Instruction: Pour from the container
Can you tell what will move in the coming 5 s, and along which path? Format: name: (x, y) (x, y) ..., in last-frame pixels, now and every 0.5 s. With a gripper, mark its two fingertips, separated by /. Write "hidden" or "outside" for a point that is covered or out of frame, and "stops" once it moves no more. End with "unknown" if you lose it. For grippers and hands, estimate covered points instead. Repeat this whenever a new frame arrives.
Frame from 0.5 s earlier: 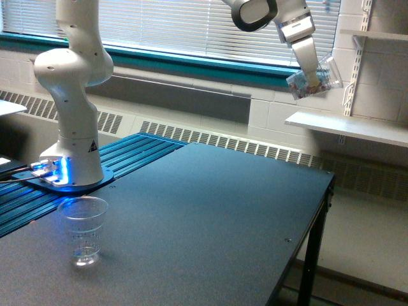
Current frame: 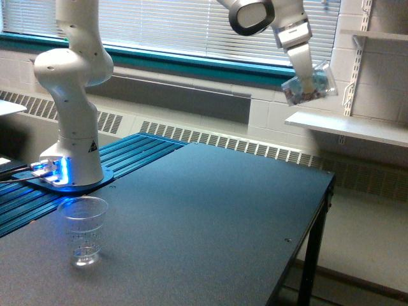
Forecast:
clear plastic candy cup: (310, 85) (272, 93) (234, 101) (196, 108) (158, 114) (120, 118) (97, 124) (96, 142) (95, 149) (93, 151) (88, 152)
red and white candies: (307, 94) (269, 102) (231, 109) (192, 115) (154, 120) (117, 122) (96, 126) (96, 141) (96, 148) (96, 149) (91, 150)
gripper: (310, 91)/(310, 90) (278, 105)/(278, 104) (235, 108)/(236, 107) (189, 110)/(191, 109) (151, 117)/(154, 117) (116, 119)/(120, 119) (85, 121)/(89, 121) (90, 140)/(94, 140) (93, 148)/(97, 147) (90, 149)/(94, 149) (99, 150)/(103, 149)

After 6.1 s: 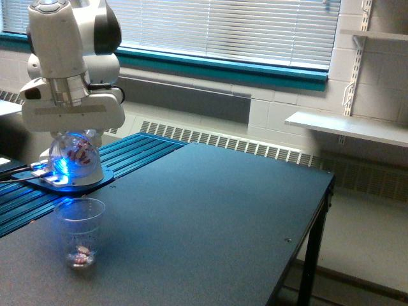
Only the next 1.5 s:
clear plastic candy cup: (75, 154) (71, 158) (78, 162) (85, 165)
red and white candies: (80, 153) (76, 159) (84, 164) (79, 254)
gripper: (78, 149)/(82, 149) (74, 152)/(78, 152) (81, 156)/(84, 156) (87, 158)/(91, 158)

